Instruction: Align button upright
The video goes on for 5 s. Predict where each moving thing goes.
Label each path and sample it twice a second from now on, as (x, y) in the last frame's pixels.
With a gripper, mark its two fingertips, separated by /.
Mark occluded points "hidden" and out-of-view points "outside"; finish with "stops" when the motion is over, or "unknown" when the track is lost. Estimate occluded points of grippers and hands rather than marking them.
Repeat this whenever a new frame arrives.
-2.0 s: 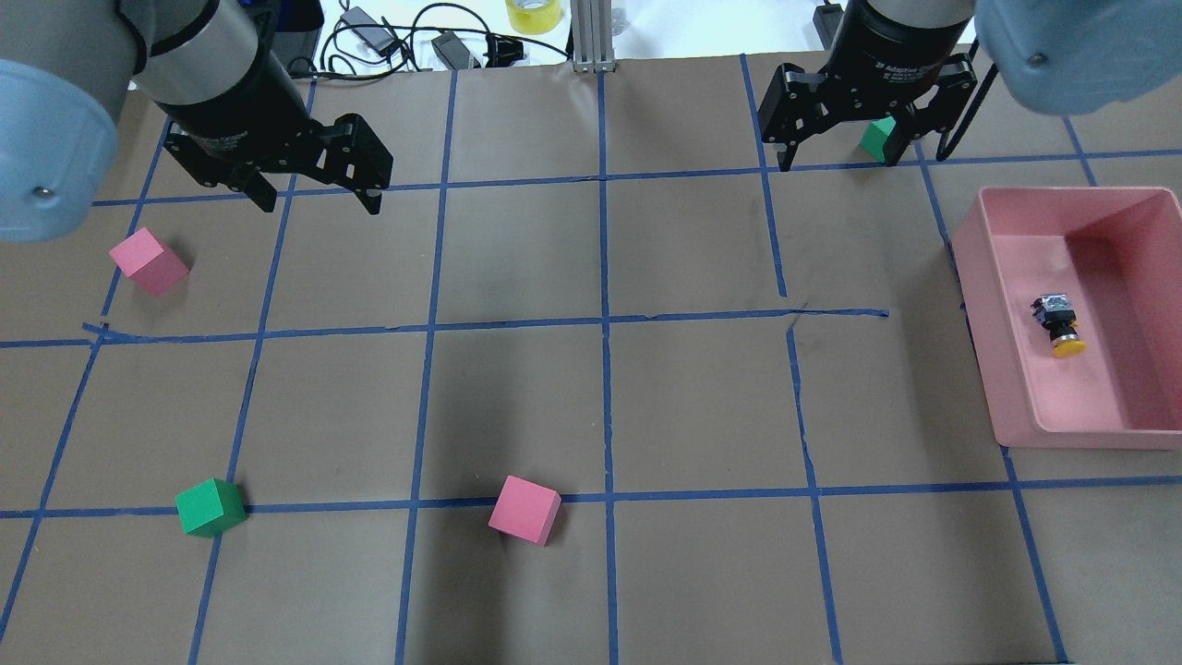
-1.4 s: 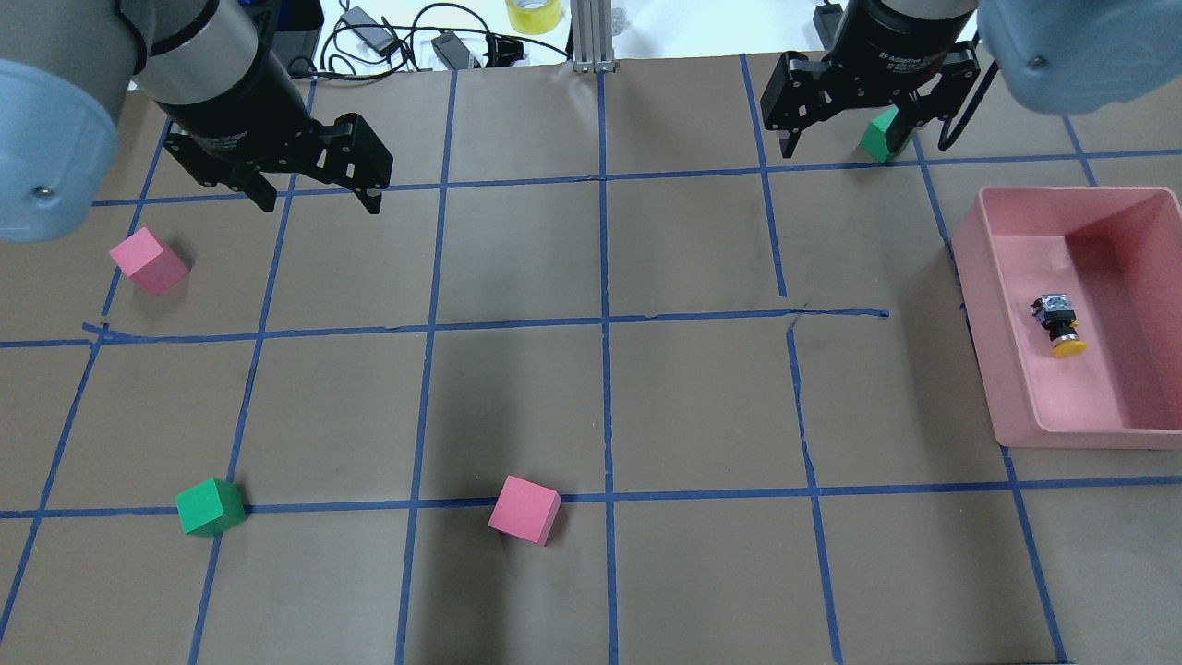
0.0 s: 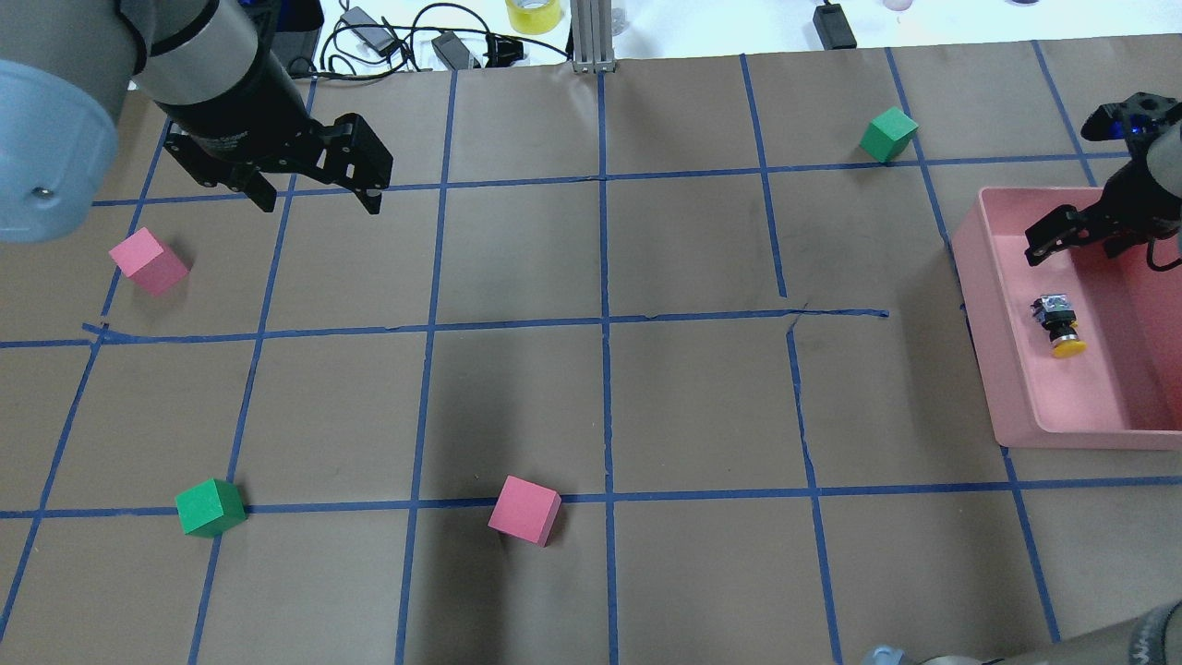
yellow-capped push button: (1058, 325) (1058, 325) (1058, 325) (1058, 325) (1058, 325) (1058, 325) (1059, 322) (1067, 304) (1067, 253) (963, 190) (737, 218)
robot's right gripper: (1033, 257)/(1107, 251) (1040, 285)/(1108, 280) (1036, 292)/(1104, 289) (1031, 298)/(1098, 294) (1024, 306)/(1089, 303) (1019, 313)/(1081, 311) (1031, 315)/(1062, 314) (1044, 300)/(1073, 300) (1052, 237)/(1083, 235) (930, 175)/(962, 170) (711, 205)/(743, 203)

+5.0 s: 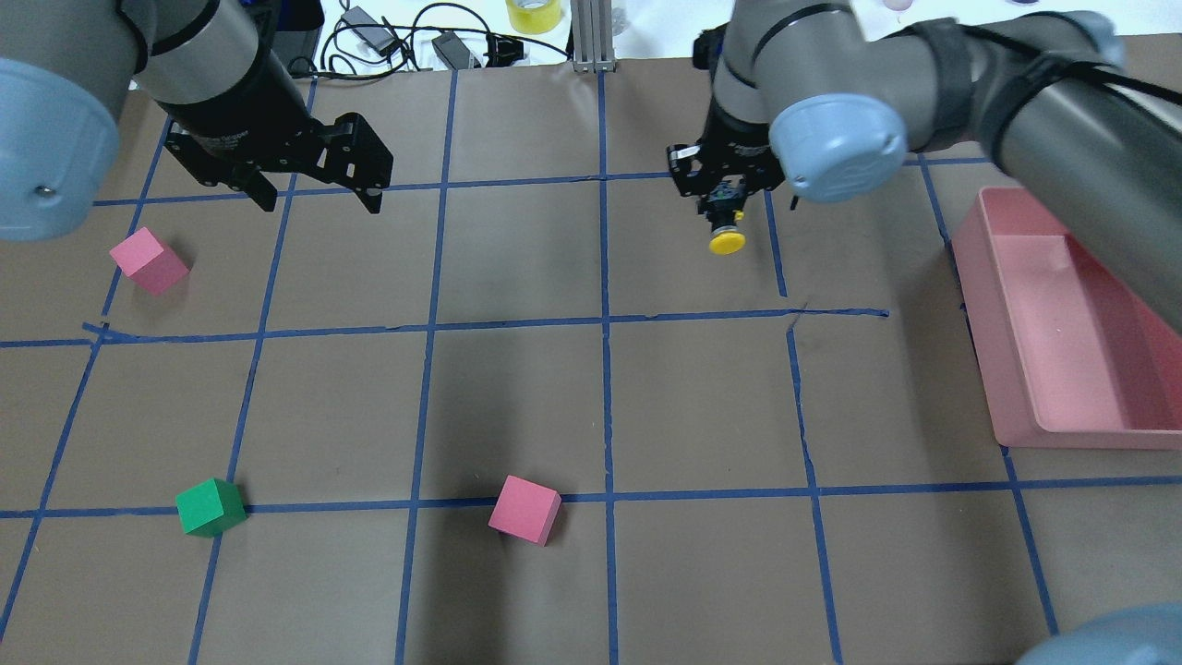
yellow-capped push button: (726, 220) (600, 274) (586, 296) (589, 310) stops
robot's left gripper: (276, 204)/(373, 205) (274, 204)/(371, 204) (273, 204)/(370, 204) (269, 200)/(366, 201) (270, 185)/(368, 183) (289, 208)/(385, 202) (339, 248)/(432, 244) (401, 278)/(485, 277) (466, 309)/(541, 304) (526, 327)/(594, 319) (551, 339)/(615, 332)
robot's right gripper: (703, 208)/(735, 206) (582, 258)/(611, 259) (572, 283)/(600, 283) (576, 297)/(603, 296) (577, 304)/(605, 303) (571, 310)/(617, 309) (586, 271)/(653, 265) (706, 203)/(785, 199) (754, 173)/(850, 169) (769, 159)/(868, 154) (769, 164)/(867, 160)

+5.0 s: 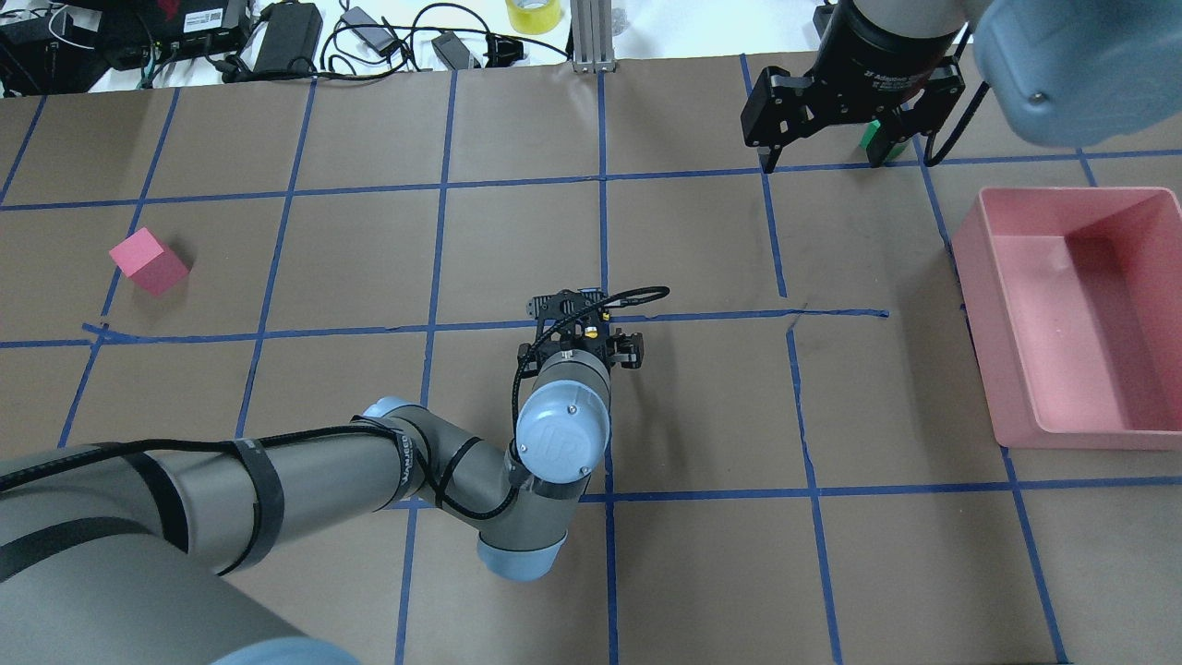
yellow-capped push button: (591, 318) (591, 318) (592, 312) (595, 299) hidden hidden (592, 290) (594, 290) (601, 295) stops
robot's left gripper: (551, 339)/(616, 332) (559, 341)/(618, 335) (570, 335)/(613, 331) (583, 302)/(612, 301) (564, 289)/(593, 285) (567, 302)/(594, 287) (595, 309)/(611, 284) (600, 303)/(610, 275) (606, 305)/(612, 278) (604, 311)/(615, 269) (566, 264)/(591, 200)

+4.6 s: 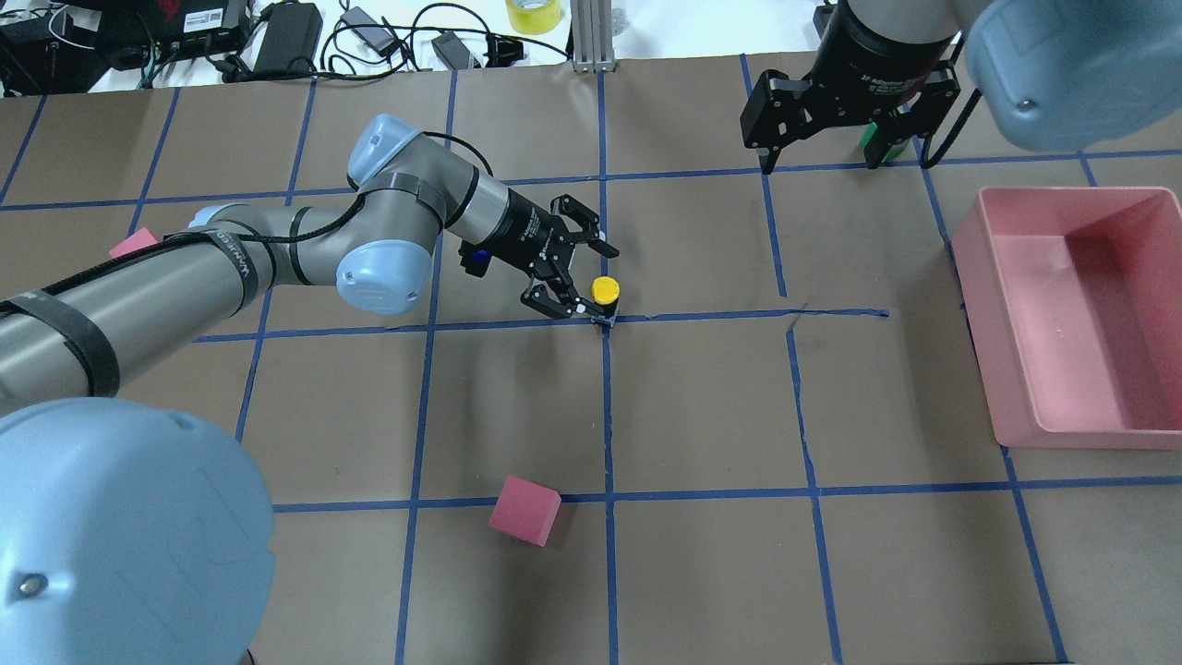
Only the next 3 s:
robot's left gripper: (600, 307)/(613, 257) (550, 251)/(581, 186) (434, 226)/(506, 172) (307, 194)/(405, 186) (280, 186)/(381, 183) (256, 202)/(354, 195) (247, 203)/(345, 195)

